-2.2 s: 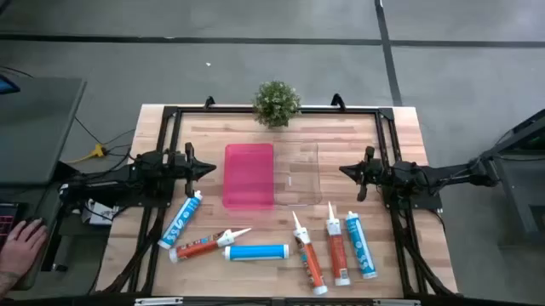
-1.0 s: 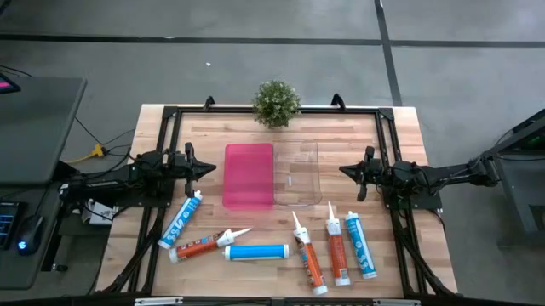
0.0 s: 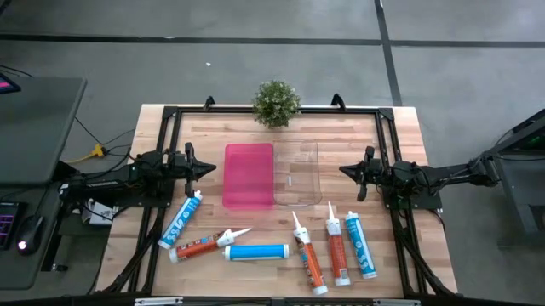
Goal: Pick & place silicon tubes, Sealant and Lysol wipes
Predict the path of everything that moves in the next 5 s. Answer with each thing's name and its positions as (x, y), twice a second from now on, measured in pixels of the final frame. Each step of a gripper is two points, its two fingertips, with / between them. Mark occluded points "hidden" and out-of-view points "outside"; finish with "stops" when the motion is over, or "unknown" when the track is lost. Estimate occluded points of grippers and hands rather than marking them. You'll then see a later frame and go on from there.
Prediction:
robot's left gripper: (215, 169)/(215, 169) (215, 169)/(215, 169) (215, 169)/(215, 169) (214, 161)/(214, 161) (199, 139)/(201, 145) (183, 134)/(191, 143) (183, 168)/(192, 174) (176, 197)/(186, 204) (171, 210)/(187, 219) (176, 214)/(192, 223) (181, 216)/(189, 221)

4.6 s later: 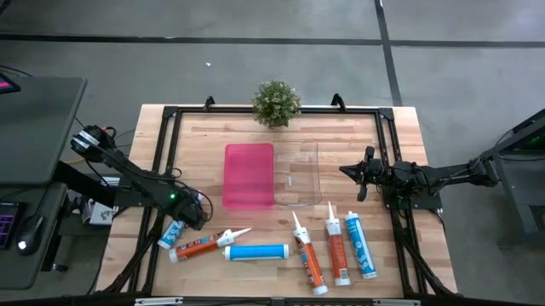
blue silicone tube: (181, 220) (183, 219) (187, 212) (200, 186) (219, 175) (235, 169) (241, 172) (256, 177) (267, 177) stops
robot's left gripper: (177, 215)/(192, 223) (181, 216)/(190, 221) (185, 212)/(194, 217) (201, 181)/(209, 182) (225, 166)/(233, 166) (235, 169)/(243, 167) (231, 169)/(242, 167) (232, 168)/(244, 166) (245, 167)/(245, 167) (237, 192)/(237, 192) (242, 225)/(242, 225)

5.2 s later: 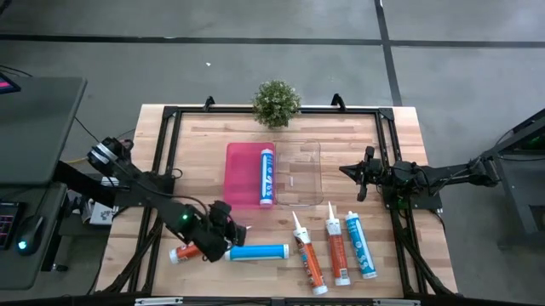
robot's left gripper: (241, 229)/(241, 229) (249, 228)/(249, 228) (258, 211)/(258, 211) (250, 189)/(250, 189) (217, 165)/(217, 165) (203, 161)/(203, 161) (198, 160)/(198, 160) (198, 161)/(198, 161) (190, 154)/(190, 154) (178, 143)/(178, 143) (177, 142)/(177, 142)
robot's right gripper: (339, 168)/(339, 168) (339, 168)/(339, 168) (339, 175)/(339, 175) (366, 173)/(366, 173) (374, 209)/(374, 209) (377, 242)/(377, 242) (362, 248)/(374, 243) (354, 244)/(370, 239) (355, 245)/(370, 241) (358, 244)/(368, 241) (353, 241)/(363, 238)

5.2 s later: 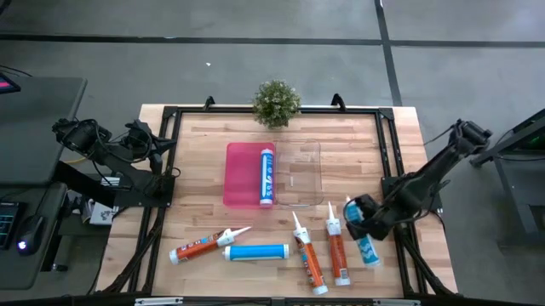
blue silicone tube: (267, 177) (267, 177) (267, 177) (267, 177) (267, 177) (267, 177) (267, 177) (263, 177) (258, 177) stops
blue silicone tube: (361, 234) (326, 179) (276, 160) (245, 163) (247, 163) (251, 164) (250, 165) (244, 170) (238, 177) stops
robot's right gripper: (350, 234)/(359, 231) (318, 177)/(326, 173) (263, 163)/(269, 159) (233, 166)/(241, 163) (240, 164)/(248, 162) (244, 164)/(253, 163) (244, 164)/(253, 164) (242, 164)/(255, 163) (240, 170)/(251, 167) (240, 169)/(249, 163) (240, 179)/(247, 170)

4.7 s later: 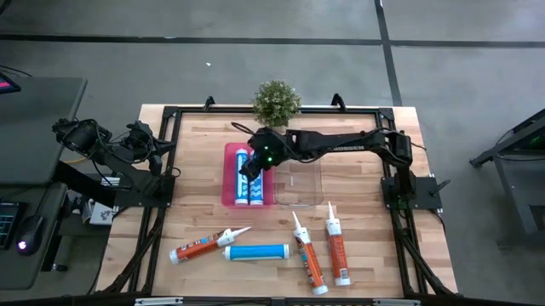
blue silicone tube: (256, 252) (256, 252) (256, 252) (256, 252) (256, 252) (256, 252) (256, 252) (256, 252) (260, 255) (261, 251) (261, 242)
robot's right gripper: (240, 172)/(249, 165) (242, 181)/(248, 170) (262, 215)/(262, 199) (271, 238)/(269, 220) (272, 252)/(271, 236) (276, 261)/(275, 245) (278, 263)/(278, 247) (279, 260)/(279, 248) (280, 265)/(281, 253) (275, 261)/(279, 249) (271, 252)/(276, 240)

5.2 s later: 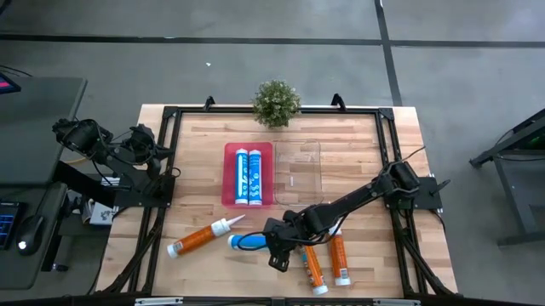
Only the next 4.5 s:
robot's left gripper: (174, 152)/(174, 152) (197, 186)/(197, 186) (211, 203)/(211, 209) (219, 211)/(218, 221) (231, 220)/(229, 232) (244, 229)/(241, 244) (248, 234)/(244, 249) (244, 236)/(242, 247) (242, 235)/(239, 246) (250, 228)/(247, 240)
robot's right gripper: (272, 253)/(276, 241) (269, 247)/(274, 236) (269, 247)/(274, 236) (269, 245)/(273, 234) (268, 245)/(272, 234) (267, 244)/(271, 233) (266, 245)/(271, 233) (266, 246)/(270, 235) (264, 250)/(270, 234) (256, 246)/(261, 232)

